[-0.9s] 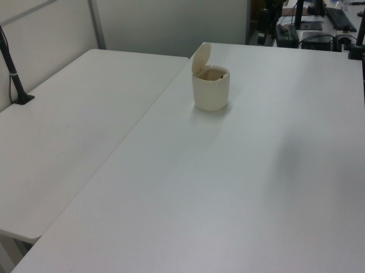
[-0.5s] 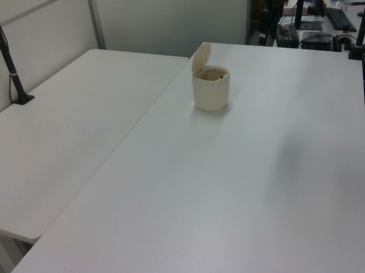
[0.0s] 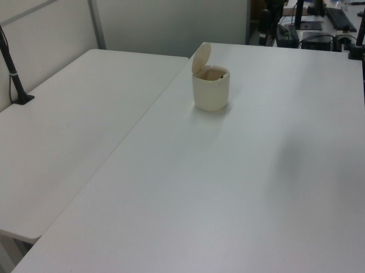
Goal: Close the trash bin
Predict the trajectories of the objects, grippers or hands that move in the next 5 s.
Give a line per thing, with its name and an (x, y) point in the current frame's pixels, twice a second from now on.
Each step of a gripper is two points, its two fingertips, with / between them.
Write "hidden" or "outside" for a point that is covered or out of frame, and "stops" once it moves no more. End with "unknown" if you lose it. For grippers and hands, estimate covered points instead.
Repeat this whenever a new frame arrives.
cream trash bin lid: (201, 59) (201, 59) (201, 59) (201, 59) (201, 59) (201, 59) (202, 59) (205, 61) (208, 69) (210, 73) (210, 73)
gripper: (272, 35)/(262, 44) (272, 35)/(262, 44) (263, 33)/(246, 39) (220, 21)/(216, 19) (195, 28)/(195, 28) (194, 42)/(194, 41) (197, 49)/(197, 49) (205, 51)/(205, 51) (209, 68)/(209, 68) (212, 77)/(212, 77) (214, 69)/(214, 69)

